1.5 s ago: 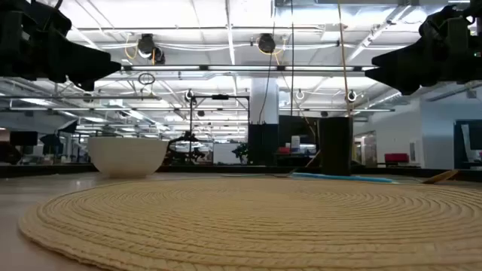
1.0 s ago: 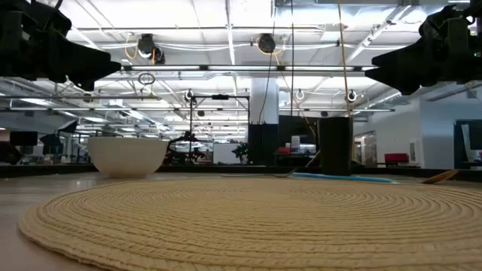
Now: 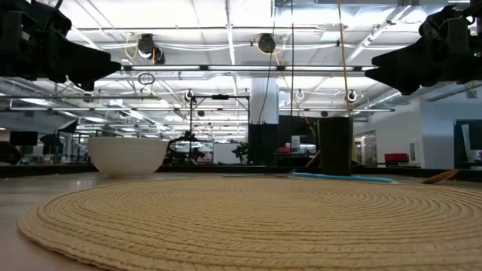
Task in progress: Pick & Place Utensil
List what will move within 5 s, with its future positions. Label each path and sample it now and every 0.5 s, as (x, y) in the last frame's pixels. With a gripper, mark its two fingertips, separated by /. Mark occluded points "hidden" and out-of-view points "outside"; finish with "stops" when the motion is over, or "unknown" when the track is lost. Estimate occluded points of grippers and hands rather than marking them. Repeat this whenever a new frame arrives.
robot's left gripper: (121, 66)/(111, 59) (121, 66)/(111, 59) (121, 66)/(111, 59) (121, 66)/(111, 59) (121, 66)/(111, 59) (120, 44)/(110, 28) (124, 54)/(119, 40) (122, 51)/(114, 35) (123, 27)/(112, 12) outside outside
robot's right gripper: (371, 75)/(365, 84) (371, 75)/(365, 84) (371, 76)/(365, 84) (371, 75)/(365, 84) (371, 74)/(365, 86) (371, 71)/(366, 87) (370, 74)/(365, 87) (370, 73)/(365, 88) (373, 54)/(366, 69) outside/(380, 6) outside

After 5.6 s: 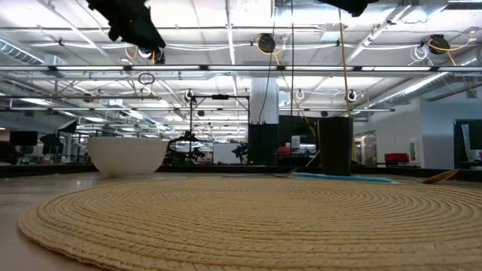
white bowl: (127, 157) (127, 157) (127, 157) (127, 157) (127, 157) (127, 157) (127, 157) (128, 156) (129, 156) (141, 118) (153, 80)
robot's left gripper: (159, 51)/(165, 48) (151, 100)/(158, 98) (142, 123)/(147, 121) (134, 126)/(137, 125) (130, 139)/(131, 139) (125, 146)/(126, 147) (123, 148)/(125, 148) (124, 148)/(125, 148) (125, 148)/(125, 148) (135, 133)/(135, 133) (153, 104)/(153, 104)
robot's right gripper: outside outside outside/(320, 4) outside/(319, 9) outside/(319, 9) outside/(318, 10) outside/(319, 11) outside/(319, 11) outside/(319, 11) outside/(318, 10) outside/(318, 7)

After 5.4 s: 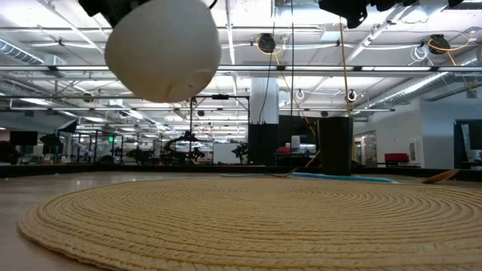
white bowl: (163, 50) (181, 63) (200, 77) (203, 110) (201, 121) (216, 143) stops
robot's left gripper: (176, 78)/(176, 78) (203, 74)/(203, 74) (224, 103)/(224, 103) (212, 118)/(212, 118) (210, 129)/(210, 128) (212, 130)/(212, 128) (217, 111)/(216, 109) (198, 43)/(198, 42) (168, 50)/(168, 49) (164, 63)/(165, 62) (162, 74)/(162, 74)
robot's right gripper: outside/(318, 10) (335, 5)/(321, 21) (337, 15)/(322, 31) (337, 15)/(322, 31) (337, 15)/(322, 31) (337, 15)/(322, 31) (337, 15)/(322, 31) (331, 55)/(327, 62) (341, 89)/(343, 93) (381, 135)/(392, 134) (383, 165)/(394, 161)

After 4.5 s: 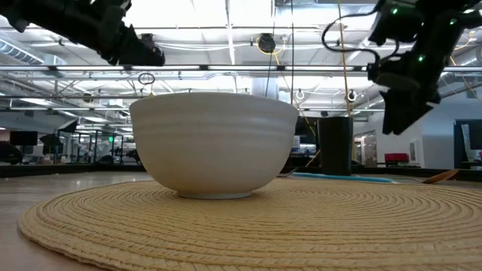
green-handled spoon: (408, 178) (408, 178) (408, 178) (409, 178) (410, 178) (426, 177) (402, 150) (354, 90) (322, 48) (294, 39) (276, 39)
robot's left gripper: (164, 63)/(165, 62) (162, 74)/(162, 74) (161, 75)/(162, 74) (162, 75)/(162, 74) (162, 75)/(162, 74) (162, 75)/(162, 74) (163, 72)/(164, 71) (169, 55)/(169, 53) (192, 24)/(189, 20) (233, 17)/(229, 4) (255, 20)/(253, 3)
robot's right gripper: (381, 135)/(392, 134) (383, 165)/(394, 161) (398, 185)/(408, 180) (404, 187)/(408, 185) (410, 188)/(410, 188) (410, 181)/(410, 181) (395, 158)/(395, 158) (343, 97)/(343, 97) (308, 51)/(308, 51) (283, 39)/(283, 39) (267, 40)/(267, 40)

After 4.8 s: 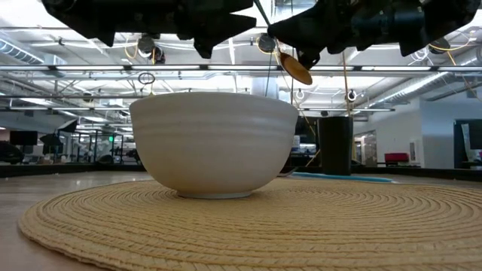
green-handled spoon: (277, 39) (274, 39) (271, 39) (271, 39) (271, 39) (264, 38) (252, 41) (235, 55) (219, 69) (212, 96) hidden
robot's left gripper: (255, 23)/(252, 6) (255, 16)/(254, 0) (256, 13)/outside (265, 15)/(264, 4) (265, 12)/(264, 9) (263, 14)/(263, 12) outside (205, 17)/(202, 15) (216, 54)/(214, 53) (219, 88)/(217, 87) (222, 111)/(220, 109)
robot's right gripper: (267, 41)/(267, 42) (264, 42)/(264, 42) (263, 42)/(263, 42) (263, 43)/(263, 43) (263, 44)/(263, 44) (265, 46)/(263, 50) (274, 50)/(269, 59) (289, 27)/(283, 38) (292, 30)/(285, 41) (293, 36)/(286, 45) (294, 38)/(287, 48)

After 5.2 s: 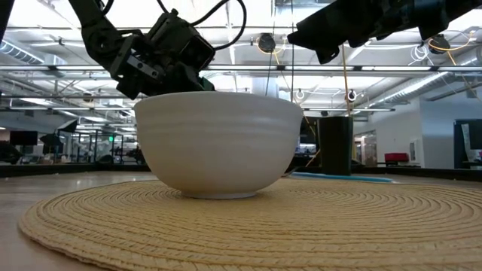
robot's left gripper: (222, 110)/(222, 110) (220, 109)/(220, 108) (217, 118)/(213, 114) (224, 119)/(214, 106) (222, 71)/(215, 60) (188, 76)/(184, 70) (180, 87)/(176, 82) (183, 83)/(179, 78) stops
robot's right gripper: (294, 38)/(287, 48) (294, 39)/(287, 48) (294, 39)/(287, 49) (294, 40)/(287, 49) (290, 62)/(287, 68) (272, 71)/(272, 73) (264, 124)/(264, 124) (260, 156)/(260, 154) (261, 170)/(262, 168) (267, 172)/(267, 170) (268, 179)/(268, 178)

